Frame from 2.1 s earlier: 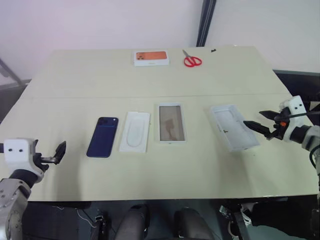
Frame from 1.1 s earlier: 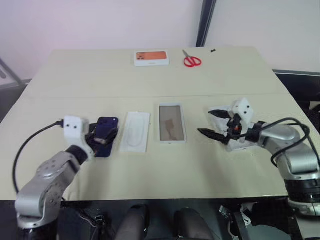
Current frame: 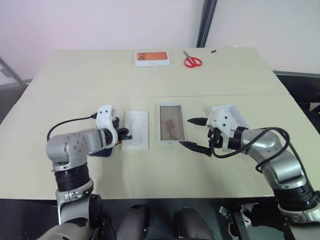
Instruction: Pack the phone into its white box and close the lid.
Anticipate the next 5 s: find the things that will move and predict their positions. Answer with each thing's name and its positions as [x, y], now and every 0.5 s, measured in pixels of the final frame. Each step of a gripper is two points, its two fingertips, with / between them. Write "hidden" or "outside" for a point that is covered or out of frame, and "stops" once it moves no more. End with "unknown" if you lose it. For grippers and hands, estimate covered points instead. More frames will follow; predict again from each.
white insert tray: [135, 130] [133, 109] [155, 114] [170, 122] [169, 121] [169, 121] [169, 120] [169, 120] [169, 121] [170, 123] [168, 127]
left gripper: [129, 130]/[131, 137] [124, 110]/[123, 115] [149, 111]/[147, 115] [160, 111]/[156, 115] [136, 115]/[124, 114] [132, 142]/[120, 129] [134, 148]/[124, 135] [135, 152]/[125, 138] [137, 158]/[127, 142] stops
right gripper: [179, 142]/[187, 121] [179, 140]/[187, 118] [180, 135]/[189, 114] [180, 131]/[189, 112] [174, 120]/[178, 111] [164, 114]/[166, 111] [164, 116]/[165, 114] [167, 131]/[169, 126] [167, 146]/[169, 138] [168, 147]/[170, 143] [169, 155]/[169, 146]

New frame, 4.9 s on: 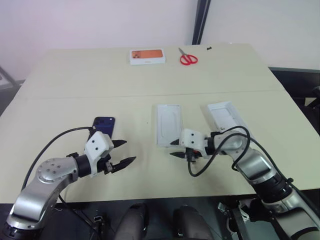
white insert tray: [170, 125] [162, 137] [159, 139] stops
white box base: [170, 125] [162, 139] [160, 140] stops
dark blue phone: [99, 137] [99, 137] [99, 137] [99, 137] [99, 137] [113, 137] [117, 136] [117, 135] [115, 136] [114, 132] [113, 128]
left gripper: [136, 157]/[127, 142] [134, 155]/[125, 140] [128, 151]/[117, 138] [98, 135]/[81, 137] [96, 134]/[83, 138] [115, 134]/[105, 139] [121, 133]/[113, 138] [123, 131]/[118, 136] [122, 127]/[117, 133] [116, 126]/[112, 130] [110, 125]/[107, 128]
right gripper: [170, 154]/[170, 143] [165, 160]/[165, 158] [155, 160]/[156, 143] [133, 131]/[134, 126] [118, 138]/[119, 135] [124, 142]/[125, 139] [126, 143]/[127, 139] [126, 143]/[127, 140] [126, 143]/[127, 140] [128, 141]/[129, 138] [129, 138]/[130, 135]

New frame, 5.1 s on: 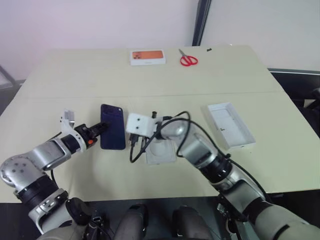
white box base: [159, 140] [159, 140] [159, 140] [159, 140] [159, 140] [159, 140] [159, 140] [159, 140] [164, 138] [185, 137] [199, 139]
dark blue phone: [113, 127] [151, 133] [157, 139] [156, 140] [154, 140] [158, 140] [158, 140] [158, 140] [164, 137] [184, 137] [198, 138]
white box lid with blue phone picture: [231, 125] [231, 125] [231, 125] [231, 125] [231, 125] [231, 125] [231, 125] [231, 125] [235, 127] [239, 128] [240, 128]
left gripper: [109, 125]/[106, 128] [147, 128]/[145, 132] [154, 129]/[149, 134] [140, 134]/[135, 136] [118, 142]/[114, 139] [110, 149]/[107, 145] [116, 147]/[114, 145] [135, 147]/[133, 146] [150, 143]/[149, 142] [171, 141]/[170, 140] [184, 143]/[183, 142]
right gripper: [130, 137]/[130, 135] [163, 123]/[164, 121] [170, 124]/[171, 122] [162, 127]/[163, 125] [143, 134]/[144, 131] [135, 139]/[137, 137] [154, 127]/[155, 126] [169, 128]/[170, 127] [177, 135]/[178, 133] [196, 138]/[197, 136] [211, 139]/[212, 137]

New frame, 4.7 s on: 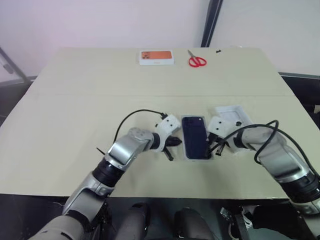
white box lid with blue phone picture: [240, 128] [240, 128] [236, 127] [234, 126] [186, 127] [175, 129] [182, 132] [185, 133] [189, 134] [196, 135] [199, 135]
left gripper: [182, 142]/[181, 140] [186, 144]/[185, 143] [169, 138]/[167, 137] [166, 142]/[166, 141] [148, 124]/[147, 123] [162, 123]/[161, 121] [179, 124]/[178, 123] [170, 131]/[169, 129] [170, 137]/[169, 136] [181, 140]/[180, 139] [185, 142]/[184, 141]
right gripper: [206, 140]/[207, 137] [214, 138]/[215, 136] [218, 131]/[221, 132] [222, 133]/[223, 131] [179, 131]/[182, 133] [178, 124]/[181, 126] [202, 123]/[203, 123] [205, 127]/[206, 125] [204, 128]/[205, 127] [207, 130]/[208, 129] [212, 130]/[213, 129]

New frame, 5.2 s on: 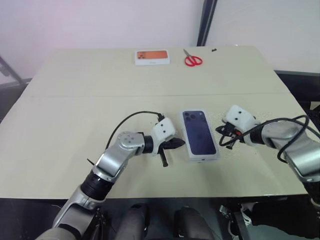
left gripper: [185, 143]/[184, 142] [185, 144]/[184, 143] [185, 145]/[184, 144] [186, 146]/[185, 145] [188, 148]/[187, 146] stops
right gripper: [215, 130]/[216, 128] [215, 133]/[216, 132] [215, 137]/[216, 136] [216, 141]/[217, 139] [218, 143]/[219, 142] [219, 142]/[220, 140] [220, 146]/[221, 145] [219, 143]/[220, 142] [219, 144]/[220, 143] [220, 146]/[221, 144] [221, 147]/[222, 145]

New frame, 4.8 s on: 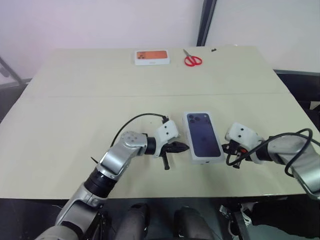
left gripper: [190, 148]/[189, 146] [190, 149]/[189, 148] [190, 151]/[189, 149] [189, 147]/[188, 145] [188, 139]/[187, 138] [184, 132]/[183, 131] [183, 133]/[182, 131] [186, 136]/[185, 135] [188, 139]/[187, 137] stops
right gripper: [221, 146]/[222, 145] [221, 147]/[222, 145] [221, 147]/[222, 145] [221, 147]/[222, 145] [221, 147]/[222, 145] [221, 140]/[222, 138] [220, 133]/[221, 132] [219, 134]/[220, 132] [217, 134]/[218, 133] [216, 134]/[217, 133] [214, 134]/[215, 132]

